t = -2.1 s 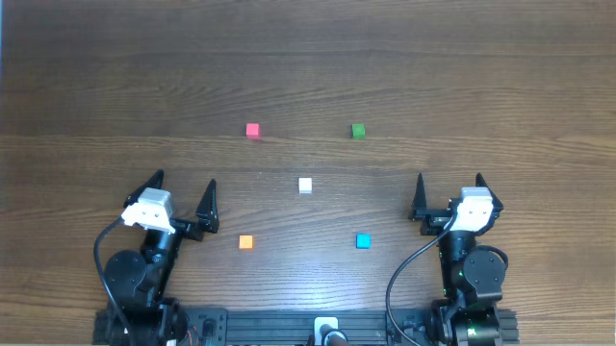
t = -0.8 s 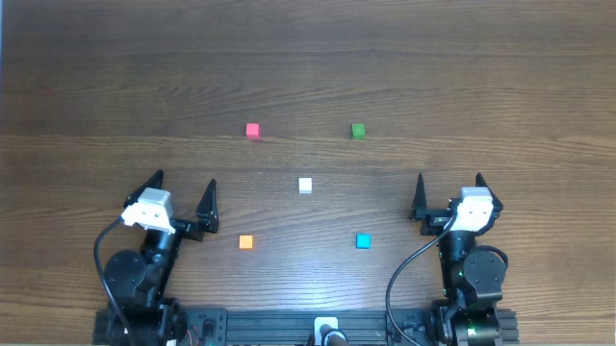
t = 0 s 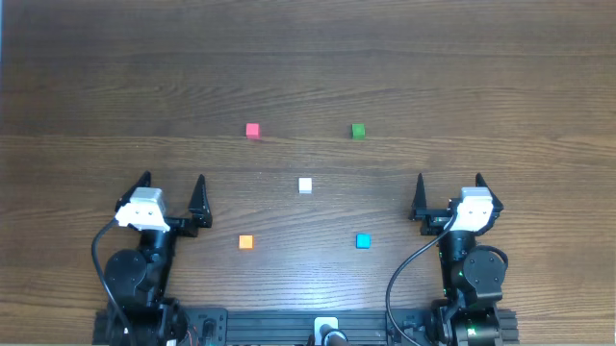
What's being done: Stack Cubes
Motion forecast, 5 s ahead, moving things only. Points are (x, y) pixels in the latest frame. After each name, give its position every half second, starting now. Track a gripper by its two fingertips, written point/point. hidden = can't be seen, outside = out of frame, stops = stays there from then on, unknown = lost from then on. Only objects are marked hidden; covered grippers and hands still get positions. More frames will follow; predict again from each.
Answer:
robot's left gripper: (151, 175)/(201, 177) (144, 167)/(195, 168) (193, 91)/(245, 97) (223, 115)/(264, 114) (238, 133)/(273, 130) (242, 133)/(271, 131) (247, 134)/(265, 133) (251, 135)/(260, 134) (265, 139)/(276, 139) (296, 167)/(307, 166) (300, 177)/(311, 176)

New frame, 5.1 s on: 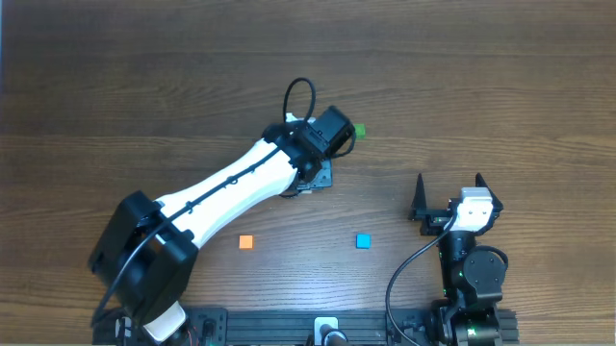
robot's left gripper: (301, 178)/(311, 177) (300, 183)/(310, 182) (301, 184)/(311, 184) (302, 185)/(312, 184) (302, 186)/(312, 185) (287, 188)/(325, 185) (277, 179)/(323, 174) (220, 227)/(269, 222) (224, 243)/(267, 235) (229, 243)/(270, 236) (230, 250)/(264, 244)

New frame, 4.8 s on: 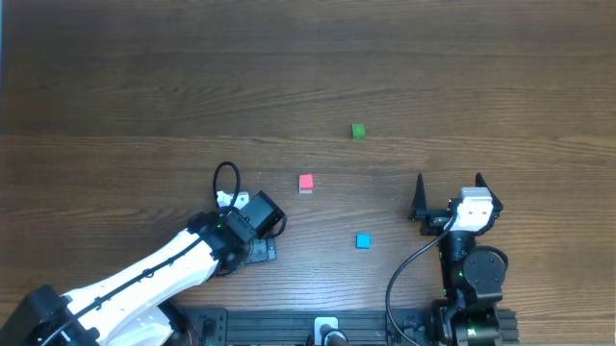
robot's left gripper: (227, 250)/(265, 244) (233, 247)/(262, 242) (236, 247)/(257, 243) (241, 246)/(252, 244) (252, 229)/(262, 227) (294, 175)/(305, 173) (301, 177)/(312, 176) stops

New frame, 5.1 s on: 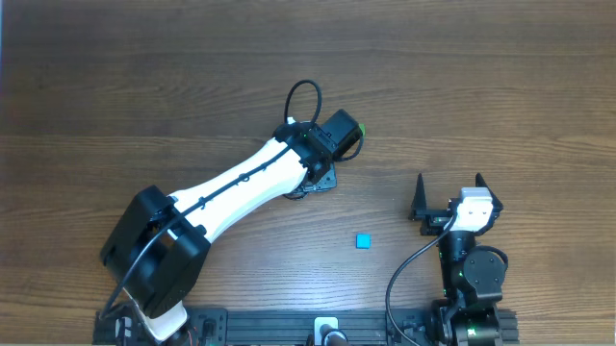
robot's left gripper: (299, 183)/(315, 181) (284, 181)/(329, 175) (208, 108)/(258, 87) (121, 103)/(177, 92) (130, 152)/(187, 153) (133, 164)/(189, 167) (147, 170)/(200, 174) (152, 174)/(204, 179) stops
robot's right gripper: (422, 176)/(475, 176) (422, 176)/(475, 176) (422, 176)/(475, 176) (422, 176)/(475, 176) (422, 176)/(475, 176) (422, 176)/(475, 176) (422, 176)/(475, 176) (422, 176)/(475, 176) (422, 176)/(475, 176) (422, 169)/(475, 168) (401, 124)/(452, 117)

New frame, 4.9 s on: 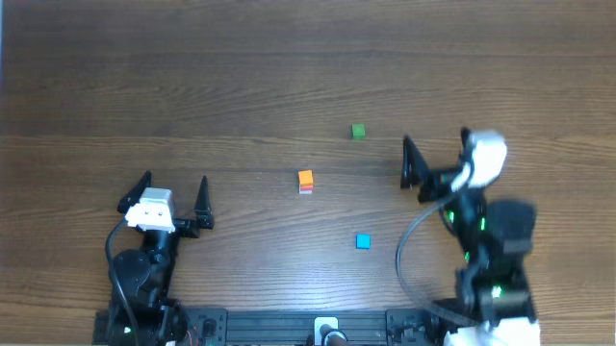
robot's right gripper: (407, 137)/(460, 129) (359, 106)/(405, 104) (335, 127)/(378, 124) (341, 133)/(379, 132) (352, 130)/(368, 130) (356, 130)/(363, 130) (357, 126)/(364, 126) (315, 155)/(323, 154) (301, 176)/(308, 175) stops

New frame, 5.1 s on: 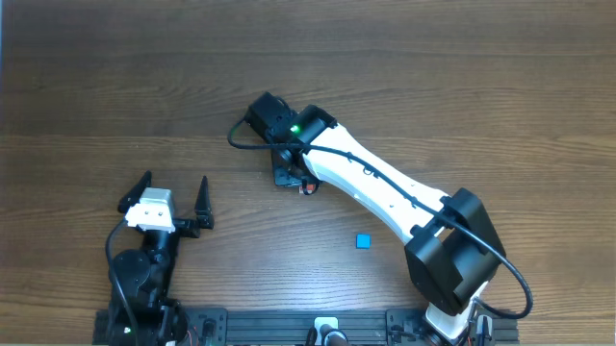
robot's right gripper: (299, 174)/(306, 173) (301, 172)/(308, 171) (289, 175)/(320, 171) (286, 179)/(331, 174) (297, 198)/(348, 188) (332, 233)/(379, 229) (340, 245)/(383, 245) (348, 244)/(372, 245) (350, 243)/(368, 243) (354, 242)/(363, 242) (355, 238)/(362, 238)

